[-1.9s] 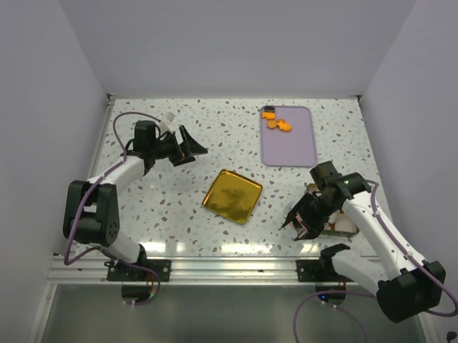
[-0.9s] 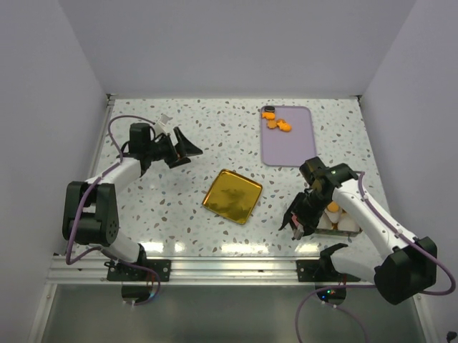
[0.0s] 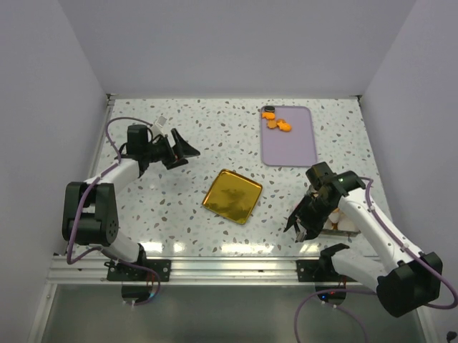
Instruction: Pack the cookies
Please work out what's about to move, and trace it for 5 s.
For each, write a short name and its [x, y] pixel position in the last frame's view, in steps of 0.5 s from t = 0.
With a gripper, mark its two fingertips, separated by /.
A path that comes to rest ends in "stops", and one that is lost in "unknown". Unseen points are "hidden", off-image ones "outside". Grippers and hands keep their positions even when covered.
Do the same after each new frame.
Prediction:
metal tongs: [302, 217] [302, 218] [302, 218] [302, 218] [304, 223] [301, 217] [303, 212] [301, 219] [297, 202] [234, 171] [197, 165]
square cookie tin with paper cups: [334, 211] [334, 211] [337, 211] [339, 211] [348, 211] [352, 211] [353, 211] stops
pink round cookie: hidden [298, 208] hidden hidden hidden hidden hidden [316, 209] hidden hidden hidden
robot's left gripper: [188, 161]/[199, 153] [188, 166]/[199, 157] [186, 165]/[198, 157] [186, 165]/[197, 157] [186, 165]/[197, 157] [186, 166]/[197, 157] [184, 163]/[196, 154] [185, 159]/[197, 150] [184, 155]/[198, 147] [185, 144]/[197, 137] [174, 158]/[189, 151]
robot's right gripper: [285, 231]/[296, 240] [285, 233]/[296, 242] [286, 234]/[294, 241] [284, 234]/[294, 242] [283, 232]/[290, 243] [275, 217]/[279, 227] [278, 209]/[279, 219] [282, 216]/[281, 223] [276, 201]/[276, 207] [226, 146]/[229, 150] [191, 188]/[200, 190]

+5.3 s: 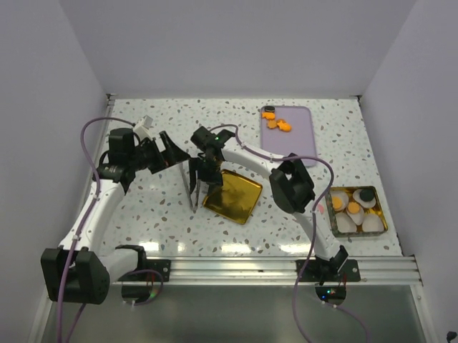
metal tongs: [198, 179] [201, 179] [201, 179] [201, 179] [190, 176] [176, 174] [167, 172] [167, 172] [168, 171] [167, 163] [167, 143]
gold tin lid: [233, 197] [233, 197] [233, 197] [233, 197] [219, 197] [204, 199] [193, 199] stops
square cookie tin with paper cups: [356, 211] [356, 211] [356, 211] [353, 213] [317, 202] [274, 189] [248, 180] stops
pink round cookie: [317, 209] [317, 209] [317, 209] [317, 209] [285, 195] [246, 178] [220, 167] stops
robot's left gripper: [174, 162]/[189, 156] [174, 164]/[190, 156] [177, 167]/[192, 160] [177, 168]/[192, 161] [177, 169]/[192, 162] [173, 170]/[188, 162] [160, 168]/[178, 159] [155, 160]/[171, 152] [154, 159]/[165, 155] [159, 161]/[159, 161] [154, 127]/[154, 127]
robot's right gripper: [191, 193]/[208, 195] [263, 157]/[281, 163] [324, 186]/[338, 197] [322, 197]/[330, 202] [292, 185]/[295, 186] [235, 165]/[237, 165] [220, 163]/[232, 167] [223, 147]/[238, 151] [242, 182]/[258, 185] [247, 171]/[264, 174] [222, 165]/[233, 174]

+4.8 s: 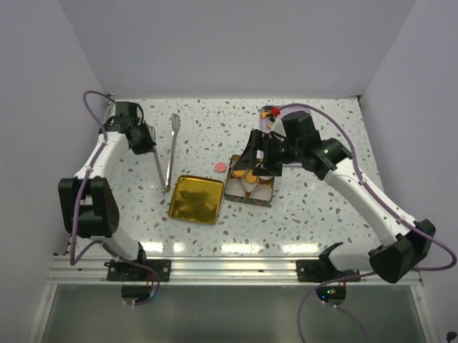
metal tongs: [165, 152] [171, 127] [175, 123] [173, 117] [172, 115] [172, 118] [172, 122] [175, 124] [209, 114] [285, 125] [290, 132]
robot's left gripper: [154, 149]/[154, 149] [161, 125]/[161, 125] [168, 119]/[168, 119] [169, 110]/[169, 110] [166, 110]/[166, 110] [167, 109]/[167, 109] [169, 114]/[169, 114] [168, 117]/[171, 112] [165, 129]/[172, 118] [161, 140]/[171, 130] [164, 142]/[174, 132]
robot's right gripper: [234, 168]/[252, 173] [201, 155]/[206, 161] [179, 157]/[184, 161] [176, 152]/[180, 156] [205, 123]/[208, 129] [170, 149]/[176, 155] [163, 141]/[164, 145] [163, 141]/[164, 144] [192, 126]/[194, 129] [273, 136]/[279, 139] [281, 151]/[290, 153]

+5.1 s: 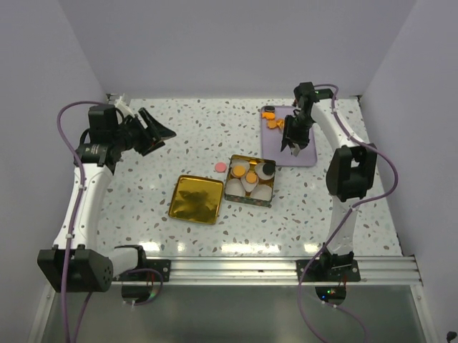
metal tongs: [291, 134] [291, 136] [290, 136] [288, 138] [287, 131] [276, 143] [258, 176] [252, 194] [252, 187] [254, 163] [270, 139]
orange fish-shaped cookie: [285, 126] [285, 126] [285, 126] hidden hidden [256, 129] [240, 160] [236, 180] [235, 185] stops
robot's left gripper: [164, 142]/[174, 133] [163, 142]/[173, 134] [160, 142]/[170, 134] [159, 139]/[169, 130] [157, 136]/[167, 127] [156, 132]/[166, 124] [154, 137]/[165, 129] [153, 142]/[164, 134] [154, 142]/[165, 134] [155, 142]/[166, 134] [158, 156]/[168, 148]
robot's right gripper: [282, 151]/[292, 153] [283, 152]/[294, 155] [282, 150]/[294, 152] [281, 151]/[289, 153] [279, 146]/[287, 148] [275, 146]/[283, 149] [255, 205]/[264, 206] [245, 209]/[253, 210] [245, 212]/[256, 213] [242, 183]/[256, 184] [262, 153]/[275, 156]

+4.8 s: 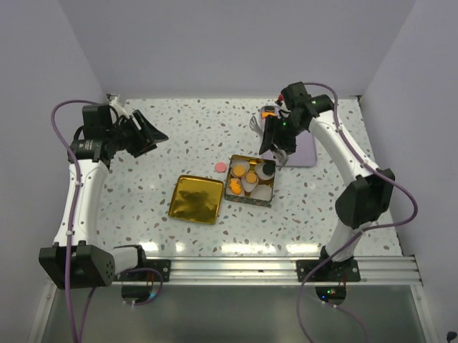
metal tongs: [268, 142] [274, 135] [275, 136] [273, 138] [273, 137] [275, 133] [280, 171] [280, 182] [268, 161] [254, 144] [252, 151]
orange flower-shaped cookie: hidden [269, 125] [269, 125] [269, 125] [269, 124] [268, 119] [255, 135] [247, 142] [246, 142] [246, 142] hidden
robot's left gripper: [156, 145]/[167, 137] [157, 160]/[168, 151] [158, 162]/[169, 153] [159, 162]/[170, 153] [159, 161]/[169, 152] [158, 156]/[169, 148] [158, 163]/[169, 155] [157, 173]/[168, 165] [157, 180]/[168, 172] stops
robot's right gripper: [260, 154]/[273, 157] [265, 147]/[278, 150] [270, 149]/[282, 152] [268, 149]/[278, 152] [267, 149]/[274, 151] [268, 144]/[274, 147] [275, 176]/[281, 178] [276, 201]/[281, 202] [252, 161]/[262, 164] [250, 156]/[262, 157] [247, 164]/[259, 165]

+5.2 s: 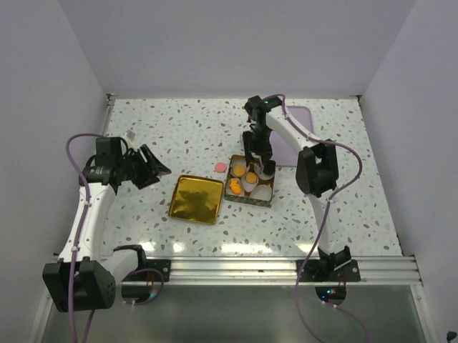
metal tongs: [252, 152] [251, 149] [256, 143] [277, 174] [285, 206] [280, 198] [271, 182] [234, 164] [230, 164] [252, 177] [277, 190]
orange flower-shaped cookie: hidden hidden hidden [261, 157] [267, 188] [263, 188] [262, 192] stops
robot's left gripper: [159, 179]/[170, 170] [159, 178]/[170, 170] [159, 176]/[169, 168] [158, 184]/[169, 176] [159, 194]/[169, 186] [157, 194]/[168, 187] [158, 195]/[169, 187] [157, 190]/[168, 182] [157, 189]/[168, 182] [157, 190]/[168, 182] [158, 198]/[170, 191]
robot's right gripper: [248, 166]/[260, 166] [249, 162]/[256, 162] [250, 152]/[257, 152] [278, 196]/[286, 197] [279, 219]/[287, 220] [275, 213]/[285, 214] [267, 190]/[278, 191] [229, 178]/[240, 176] [230, 179]/[243, 176] [227, 171]/[238, 169] [301, 167]/[313, 170]

